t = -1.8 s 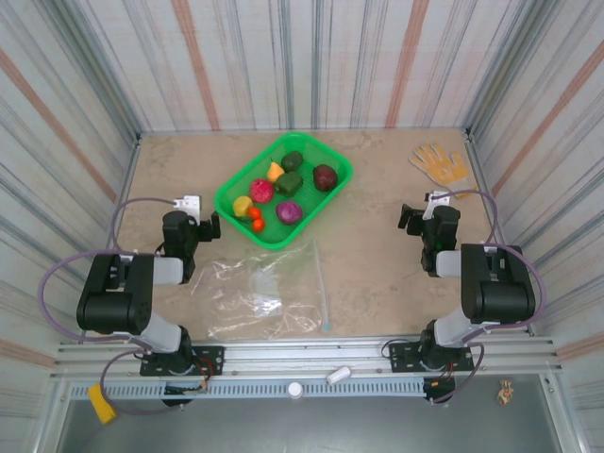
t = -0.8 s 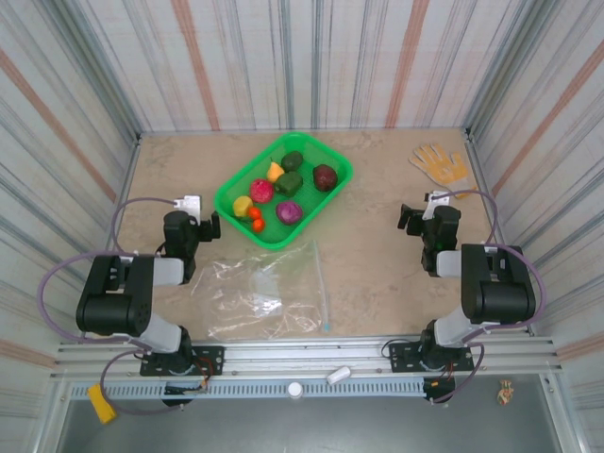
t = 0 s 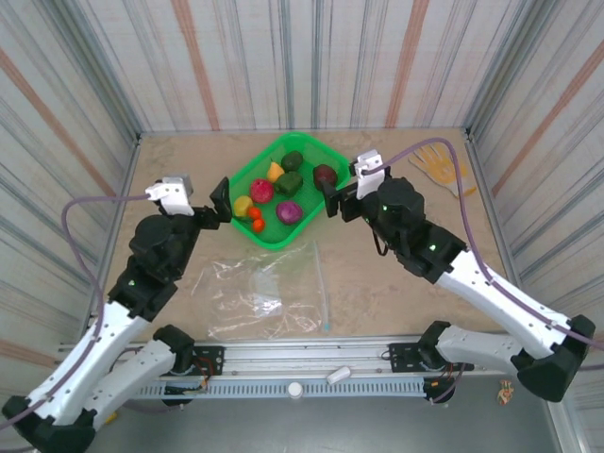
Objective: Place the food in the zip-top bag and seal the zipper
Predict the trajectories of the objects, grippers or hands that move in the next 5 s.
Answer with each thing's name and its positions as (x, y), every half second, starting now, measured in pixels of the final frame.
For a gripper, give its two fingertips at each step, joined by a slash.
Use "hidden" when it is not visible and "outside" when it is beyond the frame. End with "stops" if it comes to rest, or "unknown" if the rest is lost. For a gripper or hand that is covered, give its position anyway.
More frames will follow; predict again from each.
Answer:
clear zip-top bag: (264, 291) (264, 291) (264, 291) (265, 290) (278, 284) (294, 270) (295, 258) (297, 256) (298, 253) (294, 249) (280, 243)
robot's left gripper: (187, 180)/(225, 180) (218, 229)/(249, 234) (249, 278)/(274, 281) (253, 281)/(277, 284) (264, 269)/(291, 271) (276, 251)/(312, 255) (260, 234)/(290, 234) (253, 237)/(279, 230) (264, 231)/(283, 222) (277, 222)/(280, 220) (272, 226)/(272, 226)
robot's right gripper: (324, 180)/(362, 164) (359, 212)/(393, 209) (323, 257)/(333, 259) (310, 259)/(314, 261) (310, 243)/(310, 243) (304, 217)/(304, 217) (287, 203)/(287, 203) (272, 204)/(272, 204) (270, 205)/(270, 205) (269, 204)/(269, 204) (277, 198)/(290, 202)

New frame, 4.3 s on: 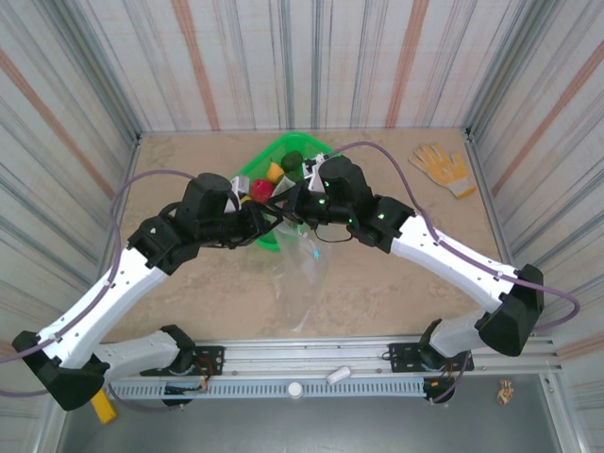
clear zip-top bag: (299, 251) (286, 245) (272, 239) (261, 235) (254, 233) (246, 231) (244, 231) (250, 234) (253, 236) stops
green plastic basket: (283, 190) (283, 190) (283, 190) (290, 191) (307, 195) (325, 199) (337, 202) (343, 204) stops
bright red apple: (261, 191) (261, 191) (261, 191) (268, 191) (286, 192) (304, 193) (316, 194) (321, 196) (323, 196) hidden hidden
purple onion: hidden hidden hidden (293, 213) (304, 216) (314, 219) (324, 222) (333, 225) (336, 226) hidden hidden
dark maroon fruit: hidden hidden hidden (332, 181) (351, 191) (370, 201) (381, 207) hidden hidden hidden hidden
yellow lemon: (243, 206) (243, 206) (243, 206) (249, 205) (265, 204) (280, 203) (292, 202) (296, 203) stops
pair of small tomatoes: hidden hidden hidden (261, 220) (275, 222) (288, 223) (298, 225) (301, 226) (303, 226) hidden hidden
orange-yellow pear: (275, 172) (275, 172) (275, 172) (283, 174) (302, 178) (322, 183) (336, 187) (341, 190) hidden hidden hidden
green bell pepper: (289, 184) (289, 184) (289, 184) (296, 186) (314, 191) (332, 196) (343, 199) hidden hidden hidden hidden
dark green avocado: (292, 161) (292, 161) (292, 161) (300, 164) (322, 169) (344, 175) (357, 178) hidden hidden hidden hidden
robot's left gripper: (271, 224)/(280, 219) (275, 222)/(276, 222) (263, 225)/(263, 225) (215, 217)/(215, 217) (215, 211)/(215, 210) (225, 210)/(226, 210) (244, 213)/(245, 213) (254, 217)/(255, 217) (257, 215)/(257, 215) (251, 217)/(264, 213) (260, 226)/(275, 226)
robot's right gripper: (269, 203)/(269, 203) (266, 204)/(276, 208) (301, 194)/(315, 194) (320, 190)/(344, 195) (329, 183)/(351, 192) (370, 188)/(386, 197) (412, 219)/(428, 233) (362, 205)/(383, 211) (288, 218)/(299, 215) (286, 223)/(286, 223) (285, 226)/(285, 226)

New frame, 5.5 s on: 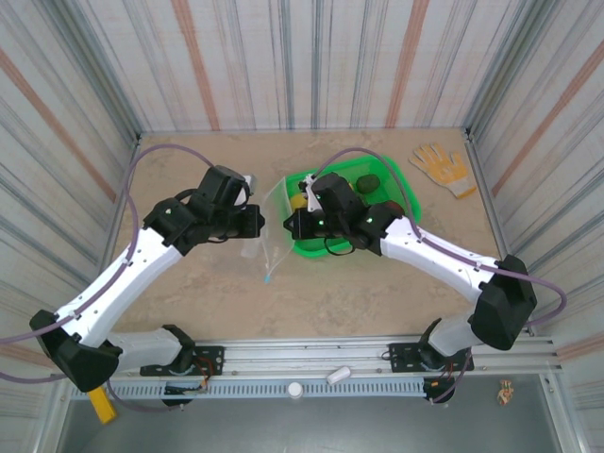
clear zip-top bag: (257, 234) (261, 234) (260, 233) (259, 225) (247, 220) (243, 217) (246, 217) (250, 219) (253, 221) (259, 220) (266, 218)
bright red apple: hidden hidden hidden hidden (325, 197) (325, 197) (323, 198) (327, 201) (317, 177) (307, 177) (298, 184)
robot's left gripper: (258, 222)/(263, 222) (258, 224)/(259, 224) (229, 227)/(230, 227) (225, 211)/(225, 211) (239, 209)/(240, 209) (244, 204)/(244, 204) (250, 203)/(250, 203) (256, 207)/(256, 206) (260, 209)/(260, 209) (261, 195)/(262, 194) (265, 184)/(265, 184)
robot's right gripper: (285, 225)/(285, 225) (291, 224)/(291, 224) (300, 214)/(302, 214) (300, 205)/(305, 205) (309, 187)/(334, 189) (322, 199)/(347, 200) (312, 192)/(336, 191) (317, 195)/(334, 195) (318, 165)/(335, 168) (273, 180)/(287, 178) (280, 181)/(299, 177)

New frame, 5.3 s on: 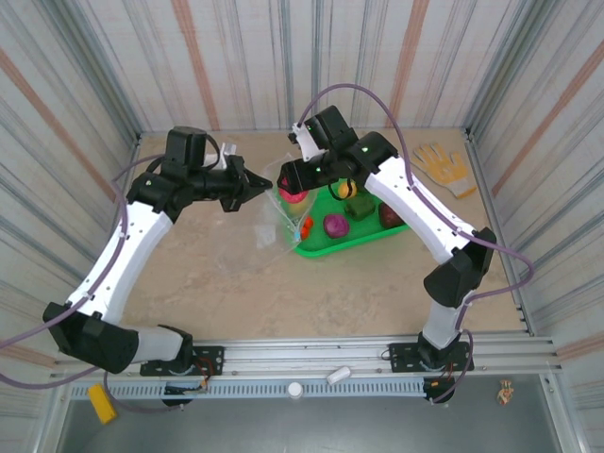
clear zip-top bag: (270, 217) (273, 205) (269, 200) (267, 199) (267, 199) (266, 200) (266, 201) (266, 202) stops
bright red apple: (293, 189) (256, 240) (260, 235) (263, 237) (262, 238) (261, 240) (262, 240) (262, 240) (261, 240) (259, 240) (248, 242)
purple onion: (336, 226) (336, 226) (336, 226) (336, 226) hidden hidden hidden (336, 159) (314, 164) (278, 173) (285, 176)
robot's left gripper: (270, 186)/(270, 185) (262, 174)/(262, 174) (257, 176)/(257, 176) (250, 177)/(250, 177) (249, 177)/(250, 177) (250, 178)/(250, 177) (251, 178)/(251, 178) (251, 181)/(251, 180) (250, 179)/(250, 178) (252, 186)/(252, 186) (243, 183)/(244, 183)
robot's right gripper: (280, 185)/(303, 178) (285, 166)/(304, 163) (323, 169)/(345, 172) (326, 213)/(351, 215) (324, 229)/(347, 229) (323, 229)/(351, 229) (330, 216)/(349, 218) (330, 190)/(349, 193) (288, 149)/(308, 145) (257, 187)/(278, 181) (281, 188)/(306, 182)

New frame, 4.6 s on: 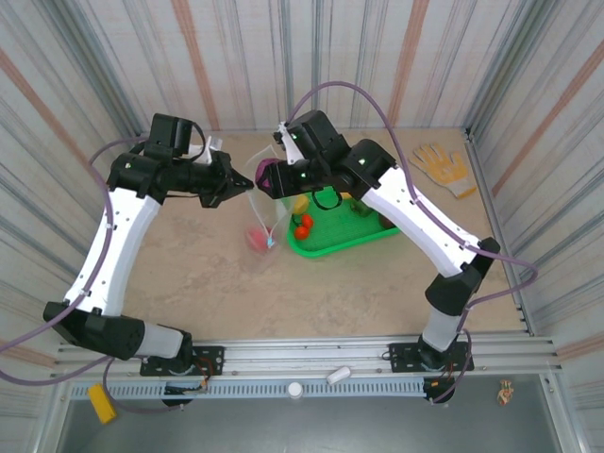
bright red apple: (259, 240) (245, 243) (249, 242) (254, 238) (258, 235) (262, 233) (263, 239) stops
purple onion: (271, 175) (289, 176) (245, 261) (250, 259) (255, 256) (260, 255) (262, 261) (263, 267) stops
dark maroon fruit: (392, 214) hidden hidden hidden hidden (391, 215) (390, 216) (389, 218) (385, 219) (381, 216) (379, 203)
robot's right gripper: (261, 186)/(283, 181) (280, 187)/(306, 181) (272, 193)/(305, 182) (283, 179)/(315, 167) (324, 158)/(354, 155) (367, 190)/(393, 193) (370, 206)/(397, 205) (367, 209)/(397, 207) (374, 212)/(401, 213) (369, 219)/(395, 221) (368, 203)/(393, 205)

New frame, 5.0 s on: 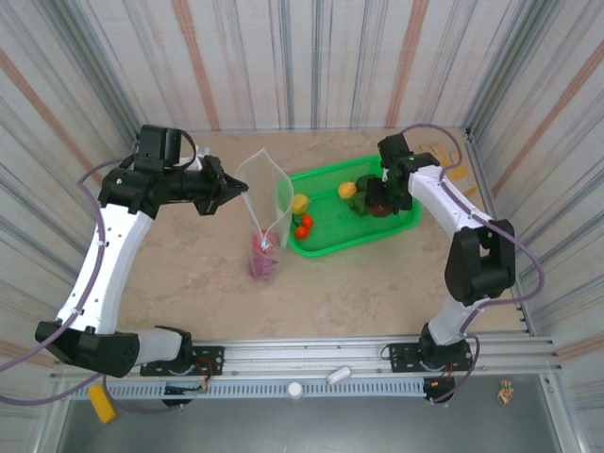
bright red apple: (264, 243) (266, 243) (267, 243) (266, 240) (264, 238) (255, 240) stops
purple onion: (263, 266) (263, 266) (263, 266) (262, 264) (261, 263) (254, 262) (250, 262) stops
dark maroon fruit: (379, 203) (329, 152) (268, 163) (272, 181) (277, 198) (254, 239) (257, 245) stops
robot's right gripper: (368, 202)/(393, 204) (319, 153)/(346, 151) (260, 169)/(283, 160) (265, 185)/(291, 174) (265, 187)/(294, 174) (265, 187)/(293, 174) (285, 158)/(307, 153) (346, 184)/(377, 186) (364, 186)/(387, 203) (359, 191)/(373, 212) (357, 196)/(367, 212)

